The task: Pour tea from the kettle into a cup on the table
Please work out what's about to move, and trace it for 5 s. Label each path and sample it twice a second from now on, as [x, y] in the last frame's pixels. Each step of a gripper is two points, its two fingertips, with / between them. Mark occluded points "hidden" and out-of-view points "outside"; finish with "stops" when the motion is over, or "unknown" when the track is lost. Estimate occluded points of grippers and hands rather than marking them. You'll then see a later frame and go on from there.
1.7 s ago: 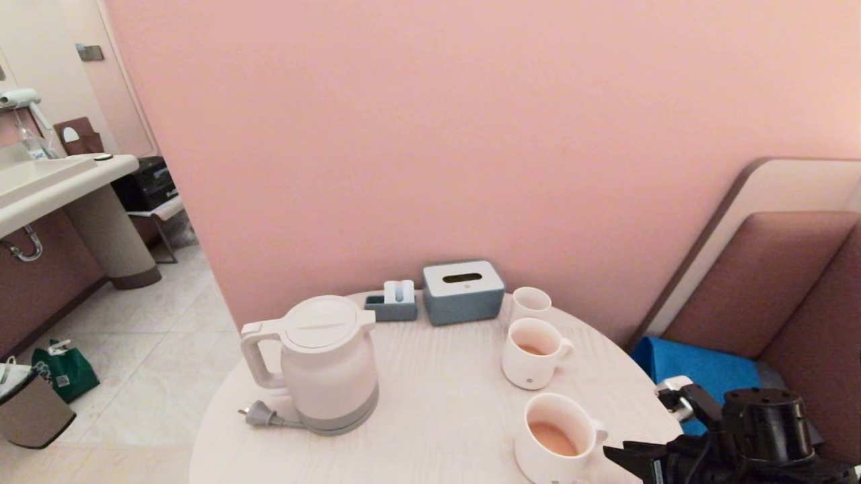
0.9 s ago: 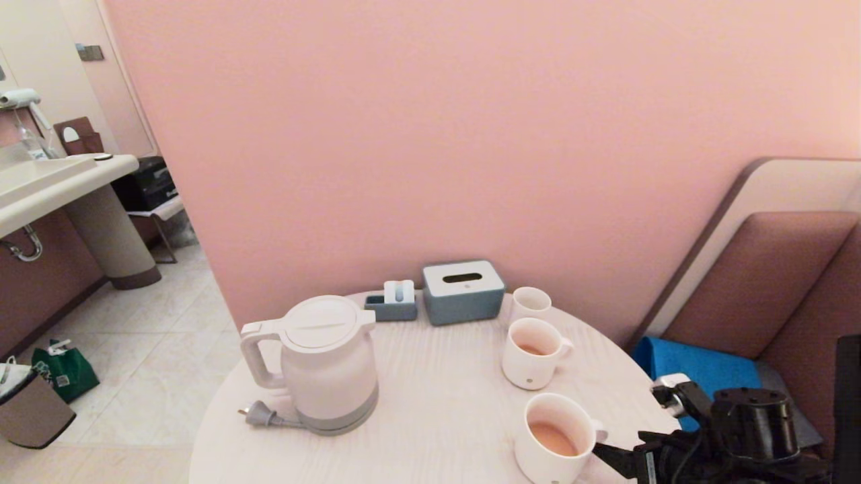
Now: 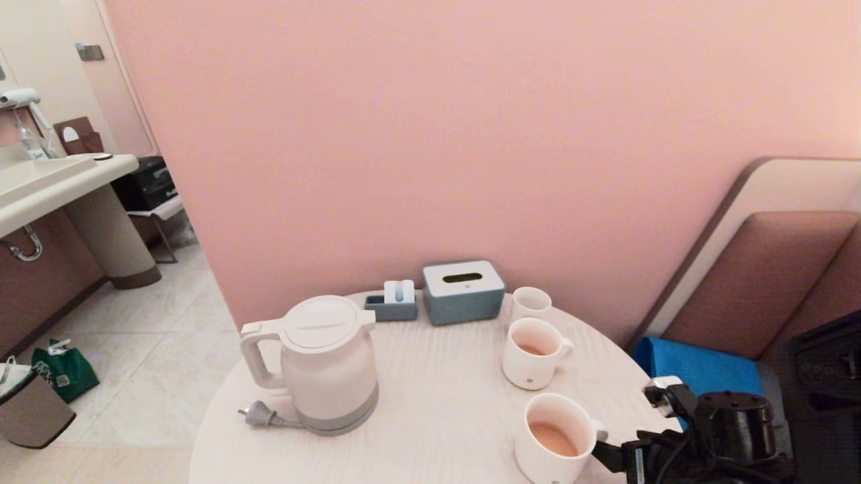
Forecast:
robot's right gripper: [586, 436]/[638, 427] [583, 433]/[635, 424] [581, 418]/[633, 412] [581, 416]/[633, 412] [578, 418]/[631, 413] [575, 418]/[627, 412] [580, 416]/[621, 412] [598, 412]/[600, 411] [598, 411]/[600, 411] [602, 423]/[604, 423] [602, 429]/[604, 428]

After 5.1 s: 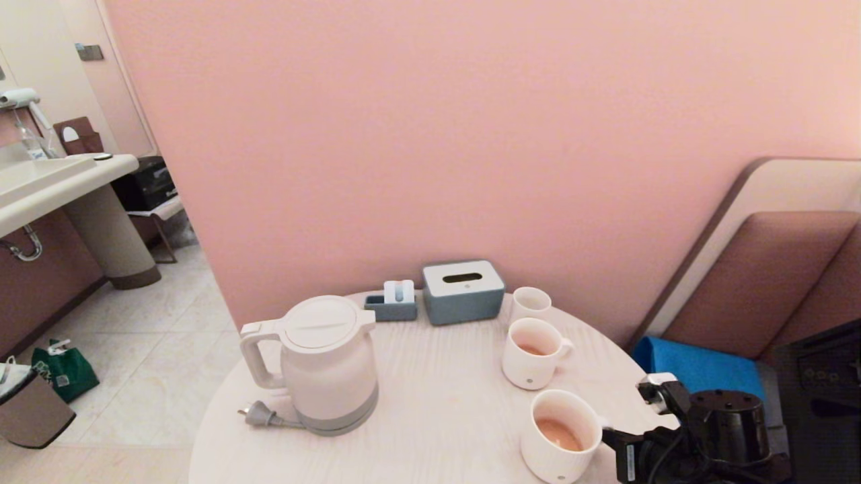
white mug with tea: [561, 438] [559, 438] [549, 437] [547, 435] [544, 434] [542, 432] stops
robot's right gripper: [603, 429]/[605, 429] [590, 431]/[618, 427] [581, 428]/[624, 422] [575, 419]/[625, 415] [572, 410]/[624, 410] [571, 413]/[624, 413] [571, 411]/[625, 410] [574, 408]/[629, 408] [588, 390]/[643, 390] [617, 371]/[673, 368] [599, 391]/[637, 375]

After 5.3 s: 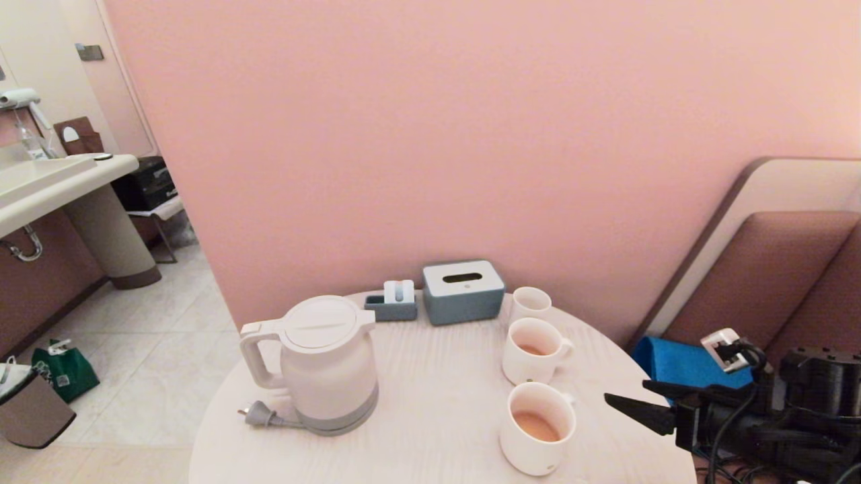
white mug with tea: [537, 428] [537, 428] [537, 428] [537, 428] [537, 428] [537, 428] [537, 428] [534, 425] [534, 416] [537, 408] [552, 406]
robot's right gripper: [612, 394]/[646, 378] [623, 441]/[657, 415] [596, 431]/[638, 408] [581, 418]/[624, 396] [578, 404]/[621, 384] [565, 404]/[609, 385] [558, 398]/[602, 379] [545, 394]/[589, 378] [550, 394]/[581, 383] [566, 388]/[567, 388] [574, 394]/[575, 393]

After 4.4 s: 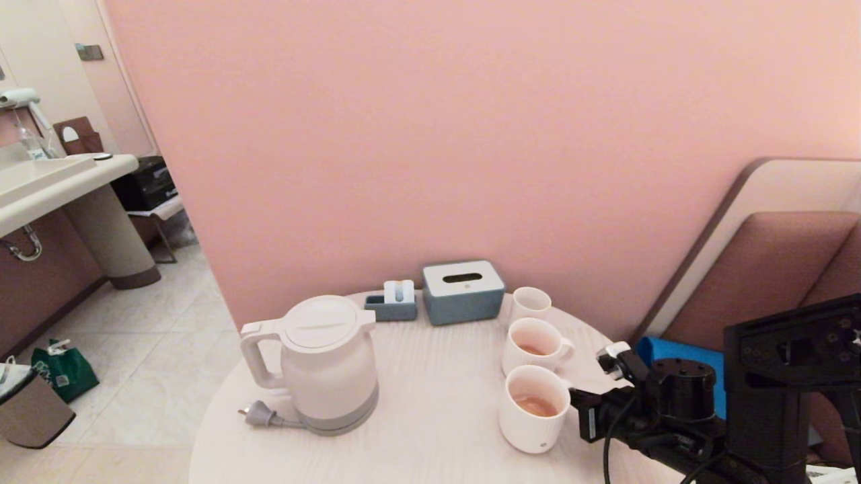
white mug with tea: [534, 409] [549, 407] [563, 405] [579, 401] [597, 372] [607, 357] [613, 344] [614, 331] [609, 323] [603, 323] [596, 323]
robot's right gripper: [566, 388]/[567, 388] [571, 393]/[572, 393] [606, 380]/[607, 380] [618, 376]/[620, 376] [641, 350]/[643, 350] [651, 335]/[653, 335] [654, 326]/[656, 326] [656, 313]/[657, 313] [652, 302]/[653, 302] [645, 303]/[647, 303] [641, 300]/[642, 300]

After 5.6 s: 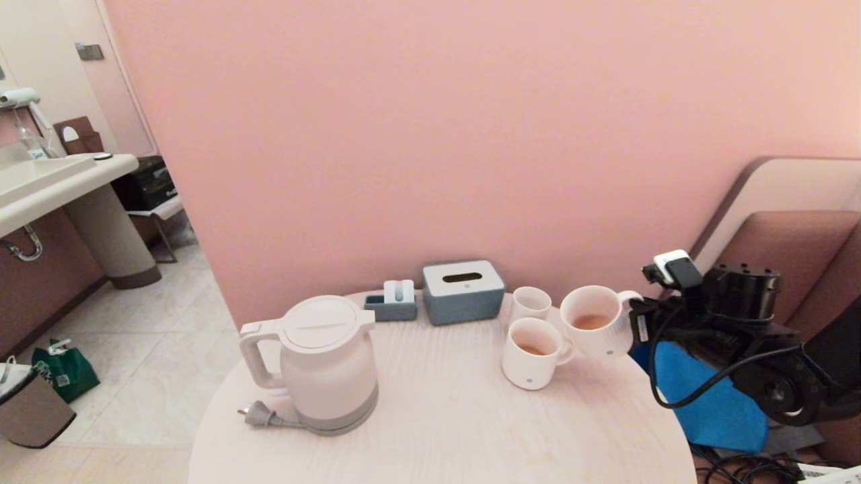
white mug with tea: [595, 321] [595, 320] [595, 313] [586, 311] [584, 307] [581, 305] [576, 305] [574, 305] stops
robot's right gripper: [638, 295]/[640, 295] [636, 293]/[638, 292] [633, 280]/[635, 279] [621, 275]/[622, 274] [615, 266]/[617, 265] [610, 262]/[611, 260] [599, 258]/[600, 257] [594, 258]/[595, 257] [588, 255]/[589, 254] stops

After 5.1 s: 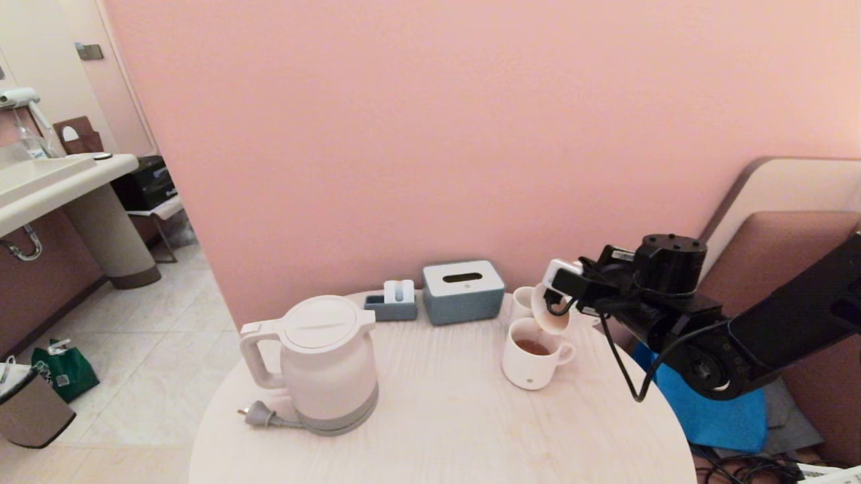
white mug with tea: [569, 304] [568, 304] [568, 304] [568, 304] [567, 304] [566, 304] [573, 302] [581, 297] [580, 314] [585, 351] [579, 377]
robot's right gripper: [582, 257]/[583, 255] [581, 258]/[582, 256] [579, 258]/[580, 257] [578, 258]/[579, 256] [578, 256]/[579, 255] [580, 256]/[581, 254] [596, 254]/[597, 253] [616, 254]/[617, 253] [620, 280]/[621, 279] [628, 325]/[630, 324] [625, 342]/[627, 341]

